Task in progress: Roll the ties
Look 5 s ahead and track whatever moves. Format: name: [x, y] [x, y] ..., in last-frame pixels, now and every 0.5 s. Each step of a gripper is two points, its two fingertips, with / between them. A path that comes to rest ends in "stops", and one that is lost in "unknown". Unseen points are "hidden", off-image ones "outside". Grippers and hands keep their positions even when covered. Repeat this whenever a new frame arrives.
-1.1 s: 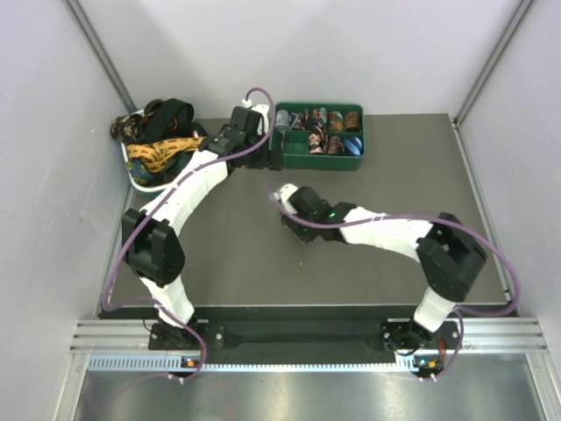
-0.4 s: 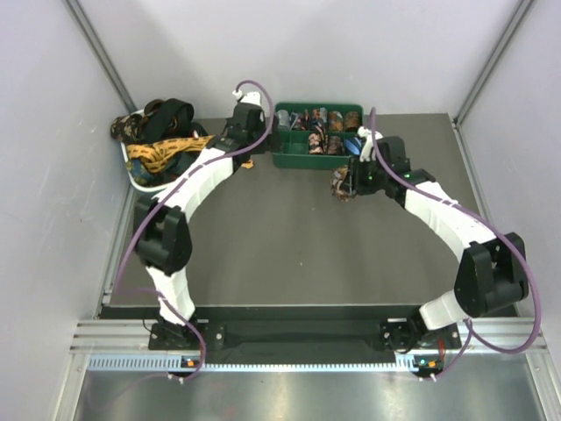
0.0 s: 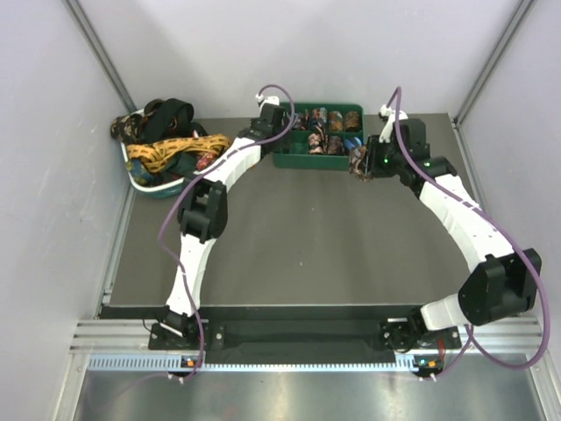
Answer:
rolled brown floral tie: [359, 163] [362, 157] [353, 166] [335, 188] [323, 190] [310, 190] [313, 190] [321, 188] [329, 185] [338, 189] [353, 184]
green compartment tray: [318, 136] [320, 148] [326, 171] [332, 180] stops
robot's left gripper: [264, 144]/[285, 142] [271, 156]/[272, 156] [278, 189]/[280, 189] [275, 205]/[299, 198] [271, 200]/[288, 196] [270, 198]/[283, 195] [272, 195]/[284, 193] [278, 174]/[292, 173] [297, 153]/[309, 150] [327, 174]/[336, 172] [337, 174]/[345, 172]
robot's right gripper: [361, 167]/[370, 166] [366, 150]/[375, 150] [352, 166]/[360, 165] [331, 191]/[339, 189] [316, 190]/[324, 188] [305, 194]/[313, 193] [312, 199]/[320, 199] [315, 179]/[324, 179] [326, 179]/[335, 178] [339, 180]/[348, 179] [355, 170]/[364, 169]

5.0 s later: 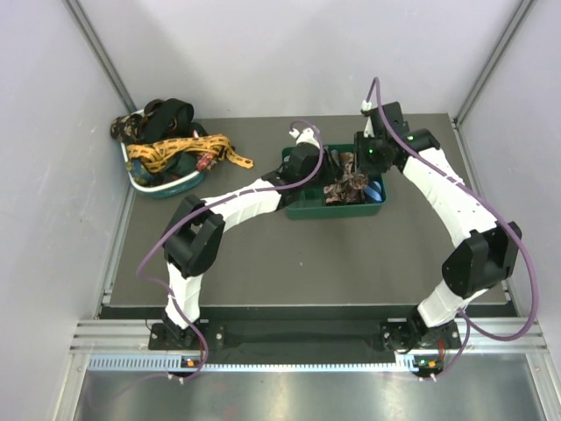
rolled brown floral tie: [352, 184] [357, 180] [346, 188] [333, 192] [319, 191] [317, 191] stops
robot's left gripper: [335, 175]/[344, 172] [349, 180]/[357, 178] [332, 197]/[341, 195] [303, 201]/[313, 199] [285, 195]/[295, 192] [283, 197]/[292, 194] [281, 198]/[291, 196] [280, 194]/[290, 192] [279, 194]/[290, 192] [274, 193]/[290, 192] [246, 217]/[275, 219]
robot's right gripper: [354, 171]/[363, 171] [360, 172]/[369, 171] [343, 178]/[351, 177] [326, 186]/[334, 185] [313, 188]/[321, 187] [310, 194]/[318, 194] [309, 198]/[317, 196] [305, 196]/[321, 194] [304, 189]/[325, 186] [318, 160]/[331, 158] [343, 209]/[373, 202]

